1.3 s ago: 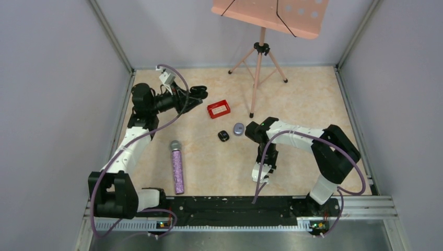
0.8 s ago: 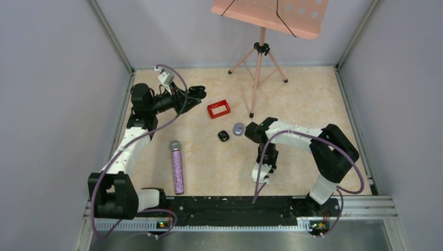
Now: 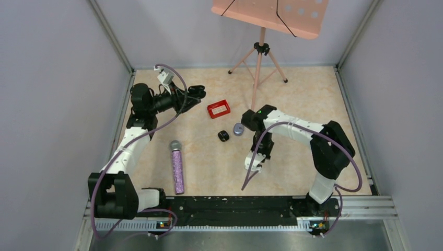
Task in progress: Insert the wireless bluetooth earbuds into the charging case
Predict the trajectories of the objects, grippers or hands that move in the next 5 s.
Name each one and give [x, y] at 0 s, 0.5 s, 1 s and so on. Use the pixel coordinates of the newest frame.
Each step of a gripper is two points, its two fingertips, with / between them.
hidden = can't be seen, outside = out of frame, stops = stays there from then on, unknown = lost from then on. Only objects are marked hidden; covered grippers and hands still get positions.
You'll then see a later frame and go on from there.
black charging case: [197, 92] [198, 92] [201, 93] [200, 94] [198, 94] [198, 94] [201, 95] [214, 98] [223, 101] stops
small black earbud: hidden [257, 155] [253, 155] [253, 155] [253, 155] [253, 156] [246, 139] [230, 99] [226, 95] hidden hidden
robot's left gripper: [198, 97]/[200, 100] [199, 97]/[201, 99] [202, 99]/[205, 101] [201, 101]/[203, 103] [200, 99]/[202, 102] [199, 99]/[202, 101] [199, 100]/[202, 102] [216, 103]/[218, 107] [223, 104]/[224, 108] stops
robot's right gripper: [264, 156]/[264, 156] [247, 132]/[247, 131] [246, 136]/[246, 134] [254, 146]/[253, 143] [254, 154]/[252, 150] [255, 157]/[253, 155] [251, 150]/[251, 149] [230, 91]/[230, 90] [224, 95]/[224, 94] [220, 99]/[220, 97] [219, 98]/[220, 97]

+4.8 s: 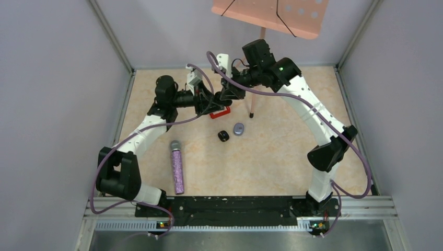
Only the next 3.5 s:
black charging case: [223, 100] [223, 100] [221, 99] [221, 103] [221, 119] [219, 139] [220, 147] [218, 146]
robot's left gripper: [224, 103]/[224, 107] [224, 103]/[224, 107] [224, 102]/[225, 106] [224, 104]/[225, 108] [219, 111]/[221, 113] [216, 143]/[219, 142] [217, 152]/[221, 151] [194, 125]/[209, 124]
robot's right gripper: [220, 98]/[220, 96] [219, 99]/[219, 96] [220, 101]/[220, 95] [228, 105]/[230, 87] [243, 124]/[248, 111] [254, 103]/[266, 93] stops

